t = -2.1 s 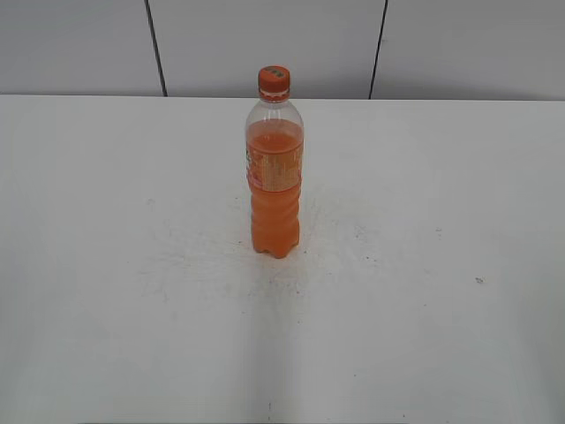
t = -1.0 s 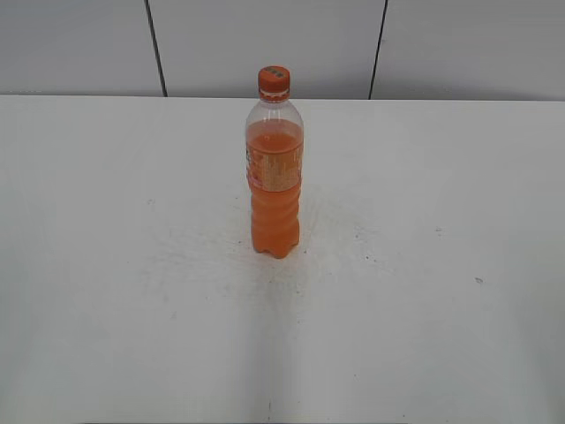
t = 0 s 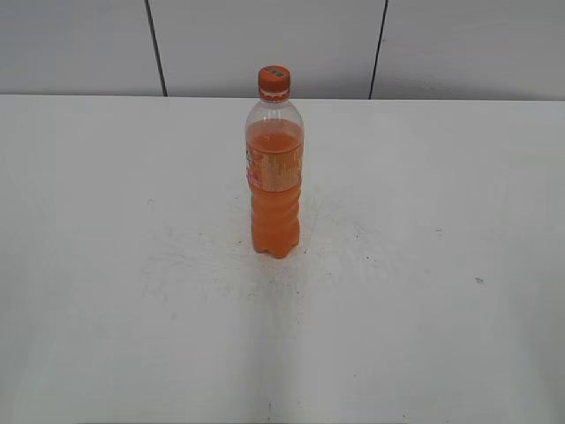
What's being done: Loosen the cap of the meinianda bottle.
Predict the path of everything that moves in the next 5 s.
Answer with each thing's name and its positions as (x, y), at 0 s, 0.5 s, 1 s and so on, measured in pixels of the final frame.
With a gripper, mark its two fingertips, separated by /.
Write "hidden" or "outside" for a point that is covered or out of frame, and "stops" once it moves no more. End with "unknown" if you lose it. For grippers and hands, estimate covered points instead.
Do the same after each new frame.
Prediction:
robot's left gripper: outside outside outside outside outside outside outside outside outside (48, 86)/(86, 107) (148, 150)/(172, 182)

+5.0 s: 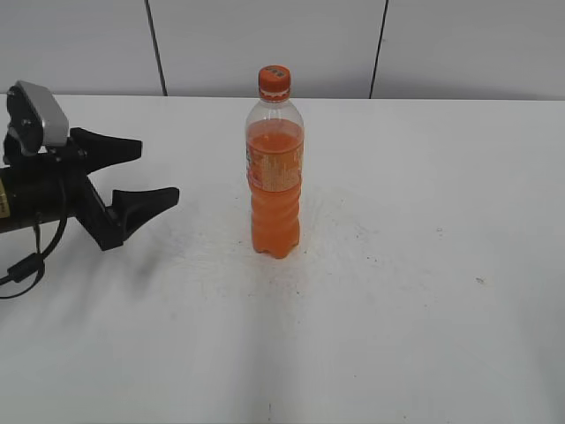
robot's left gripper: (148, 150)/(172, 182) (180, 163)/(195, 194) (242, 179)/(253, 212) (269, 181)/(280, 214) (287, 177)/(300, 211) (286, 173)/(297, 198) stops
robot's right gripper: outside outside outside outside outside outside outside outside outside outside (536, 81)/outside

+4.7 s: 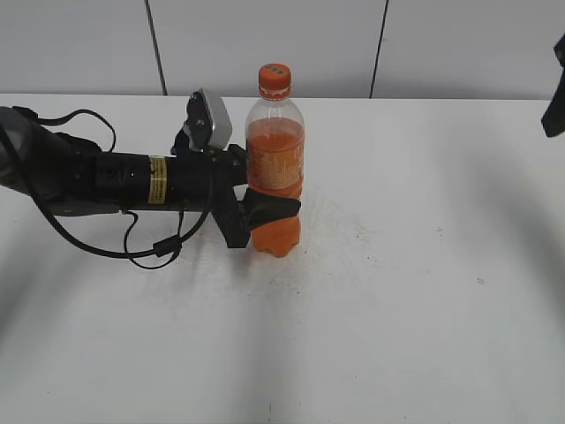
robot's right gripper: (555, 126)/outside (516, 53)/(561, 60) (394, 3)/(438, 9) (290, 36)/(334, 36) (272, 53)/(316, 48) (258, 61)/(299, 52) (266, 97)/(304, 86) (261, 76)/(299, 65) (267, 86)/(300, 75) (265, 87)/(298, 75) (272, 85)/(292, 77)

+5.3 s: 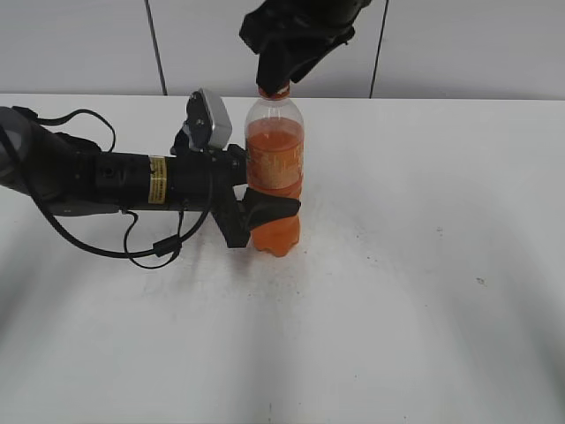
orange bottle cap: (274, 78) (272, 79) (269, 79) (266, 18) (286, 1) (298, 0) hidden (543, 99) (521, 159) (500, 220) (492, 232)
robot's right gripper: (274, 86)/(292, 75) (289, 89)/(280, 67) (286, 86)/(273, 64) (281, 26)/(284, 3) (271, 4)/(297, 3) outside (506, 15)/(531, 15) (531, 114)/(554, 114) (502, 198)/(524, 198) (491, 237)/(512, 237) (478, 242)/(524, 241)

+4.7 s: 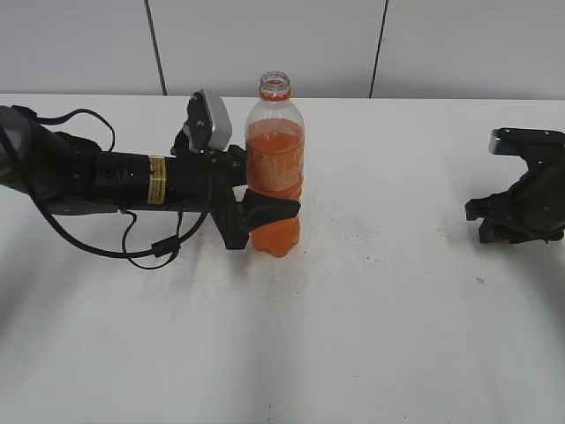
robot's left gripper: (287, 177)/(297, 200) (288, 177)/(298, 200) (287, 174)/(300, 208) (251, 191)/(256, 227) (184, 154)/(192, 187) (38, 85)/(81, 100) outside/(13, 150) outside outside outside outside
robot's right gripper: (488, 239)/(514, 238) (475, 243)/(521, 242) (476, 223)/(522, 221) (492, 177)/(542, 174) (526, 132)/outside (546, 87)/outside (562, 88)/outside outside outside outside outside

